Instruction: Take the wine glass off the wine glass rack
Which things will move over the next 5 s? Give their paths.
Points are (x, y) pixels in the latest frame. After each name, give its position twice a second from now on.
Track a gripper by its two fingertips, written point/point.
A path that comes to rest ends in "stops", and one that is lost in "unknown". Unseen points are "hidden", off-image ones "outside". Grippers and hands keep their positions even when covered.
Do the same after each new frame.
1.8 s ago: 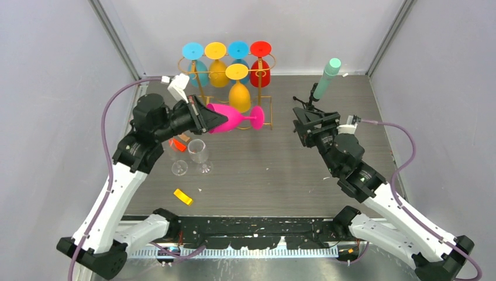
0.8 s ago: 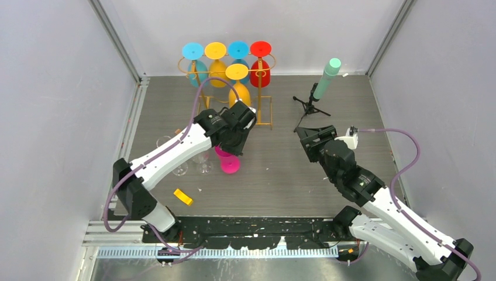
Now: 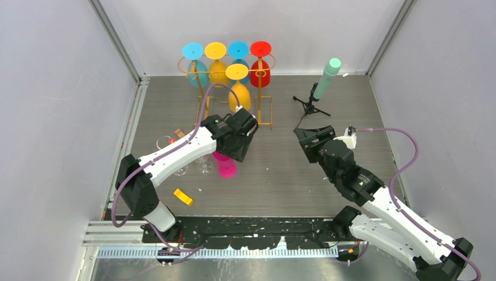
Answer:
yellow wine glass: (239, 90) (239, 90) (239, 90) (239, 90) (240, 90) (241, 90) (242, 92) (243, 98) (243, 103) (246, 109) (253, 115)
robot's left gripper: (229, 155)/(239, 159) (215, 121)/(240, 126) (217, 90)/(231, 81) (231, 79)/(235, 73) (225, 80)/(229, 72) (228, 76)/(230, 72) (231, 71)/(231, 71) (229, 70)/(229, 70) (233, 78)/(233, 78) (228, 93)/(228, 93) (229, 96)/(229, 96)
robot's right gripper: (296, 130)/(301, 140) (296, 130)/(301, 140) (297, 130)/(302, 140) (302, 129)/(306, 139) (309, 130)/(312, 139) (311, 130)/(314, 139) (314, 130)/(316, 138) (314, 130)/(316, 138) (306, 128)/(311, 139) (279, 124)/(284, 134) (260, 125)/(260, 131)

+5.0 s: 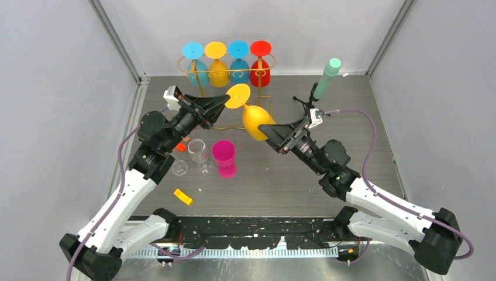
yellow wine glass: (252, 115) (260, 117) (273, 117) (265, 137) (258, 155) (258, 160) (255, 160) (254, 159) stops
robot's left gripper: (229, 96)/(229, 96) (225, 96)/(224, 94) (213, 113)/(217, 103) (182, 113)/(206, 119) (174, 121)/(199, 129) (173, 122)/(199, 130) (174, 122)/(199, 130) (174, 122)/(200, 130) (174, 122)/(200, 130) (175, 115)/(200, 112) (172, 68)/(187, 57)
robot's right gripper: (260, 125)/(260, 131) (268, 123)/(268, 123) (272, 119)/(272, 119) (261, 134)/(261, 134) (252, 163)/(252, 163) (250, 166)/(250, 166) (246, 165)/(249, 163) (245, 160)/(245, 160) (241, 160)/(246, 158) (238, 148)/(247, 144) (247, 133)/(255, 132)

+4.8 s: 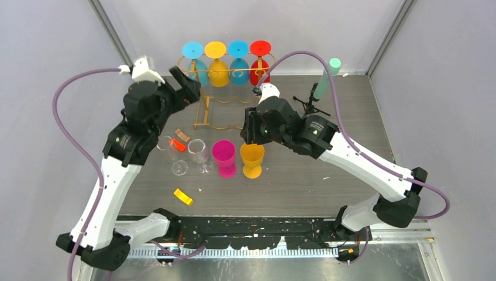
blue wine glass: (196, 66) (196, 66) (196, 66) (196, 66) (197, 65) (198, 63) (198, 63) (197, 61) (195, 59) (195, 54) (195, 49)
robot's left gripper: (175, 93)/(197, 82) (172, 53)/(186, 40) (182, 58)/(189, 47) (181, 58)/(186, 46) (185, 55)/(188, 43) (190, 51)/(191, 43) (192, 51)/(193, 47) (192, 49)/(192, 49) (189, 48)/(189, 47) (190, 43)/(190, 42) (190, 37)/(190, 37)
robot's right gripper: (242, 133)/(252, 131) (249, 138)/(256, 136) (250, 138)/(256, 137) (249, 138)/(255, 138) (250, 141)/(256, 141) (251, 142)/(257, 142) (252, 143)/(258, 142) (252, 143)/(258, 142) (252, 143)/(258, 142) (251, 143)/(260, 142) (251, 143)/(262, 142)

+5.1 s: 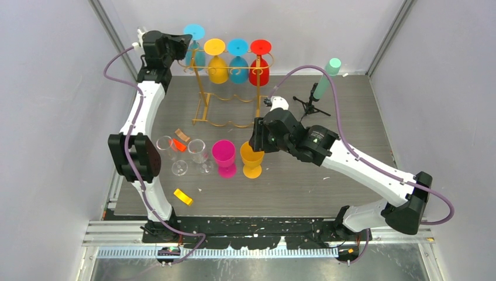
blue wine glass: (195, 49) (177, 36) (159, 18) (190, 60) (228, 89) (240, 91) (245, 96) (255, 97) (275, 105) (293, 128) (295, 145)
robot's left gripper: (189, 36)/(189, 36) (172, 26)/(172, 26) (151, 11)/(151, 11) (179, 61)/(179, 61) (203, 80)/(203, 80) (211, 79)/(211, 79) (214, 85)/(213, 84) (217, 89)/(207, 78) (217, 93)/(209, 84) (214, 112)/(224, 110) (212, 118)/(225, 119)
robot's right gripper: (251, 143)/(262, 142) (247, 141)/(264, 139) (245, 141)/(260, 140) (241, 136)/(254, 136) (257, 122)/(265, 122) (249, 117)/(257, 116) (247, 117)/(252, 113) (254, 113)/(254, 113) (277, 110)/(278, 110) (291, 135)/(291, 135) (288, 149)/(288, 149)

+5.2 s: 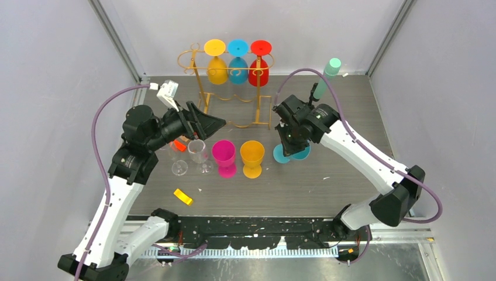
blue wine glass: (293, 150) (289, 157) (288, 161) (288, 160) (286, 159) (282, 157) stops
robot's left gripper: (211, 118)/(225, 120) (210, 119)/(224, 121) (210, 119)/(224, 122) (210, 120)/(225, 122) (210, 121)/(225, 122) (209, 121)/(224, 122) (206, 94)/(223, 92) (202, 52)/(218, 40) (197, 54)/(209, 42) (200, 50)/(209, 40) (203, 53)/(210, 45)
robot's right gripper: (286, 155)/(287, 154) (282, 163)/(282, 163) (281, 162)/(284, 160) (281, 159)/(281, 159) (278, 156)/(278, 156) (271, 153)/(279, 151) (263, 131)/(272, 129) (268, 138)/(275, 136) (266, 141)/(273, 140) (264, 140)/(269, 139) (262, 144)/(266, 144)

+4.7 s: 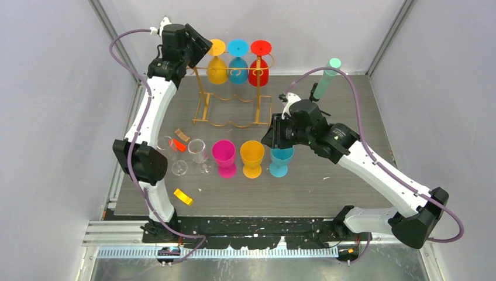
yellow wine glass: (217, 63) (218, 62) (217, 61) (215, 60) (212, 58) (214, 50) (216, 45) (216, 34) (215, 19) (225, 50) (233, 91)
robot's left gripper: (201, 53)/(210, 43) (203, 53)/(210, 45) (206, 51)/(208, 49) (209, 45)/(209, 45) (206, 44)/(206, 43) (206, 36)/(206, 36) (208, 34)/(208, 33) (206, 22)/(206, 22) (200, 7)/(200, 7) (196, 36)/(196, 36) (205, 83)/(205, 83)
robot's right gripper: (263, 141)/(268, 141) (261, 145)/(266, 144) (262, 145)/(265, 145) (263, 145)/(265, 145) (263, 145)/(265, 145) (263, 145)/(266, 144) (263, 144)/(266, 144) (260, 144)/(270, 144) (261, 140)/(272, 140) (262, 131)/(273, 132) (267, 119)/(273, 122)

